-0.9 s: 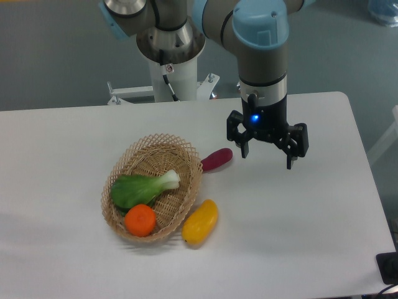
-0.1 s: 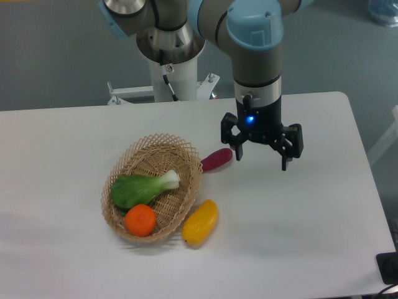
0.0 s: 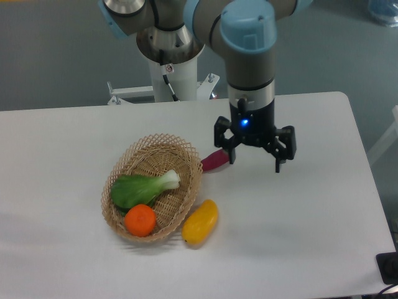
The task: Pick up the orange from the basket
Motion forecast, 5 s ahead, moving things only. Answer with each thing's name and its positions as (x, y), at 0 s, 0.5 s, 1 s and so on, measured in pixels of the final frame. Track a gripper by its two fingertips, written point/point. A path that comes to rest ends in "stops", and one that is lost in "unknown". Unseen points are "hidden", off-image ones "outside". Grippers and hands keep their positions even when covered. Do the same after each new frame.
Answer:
orange: (141, 221) (141, 221) (141, 221) (141, 221) (141, 221) (141, 221) (151, 221) (214, 206) (284, 177) (311, 163) (331, 152)
gripper: (278, 168)/(236, 161) (222, 197)/(181, 194) (167, 212)/(132, 204) (162, 220)/(129, 211) (158, 224)/(125, 215) (153, 223)/(130, 217) (157, 222)/(134, 216) (225, 211)/(200, 203) (308, 177)/(283, 165) (341, 160)/(315, 148) (344, 156)/(318, 144)

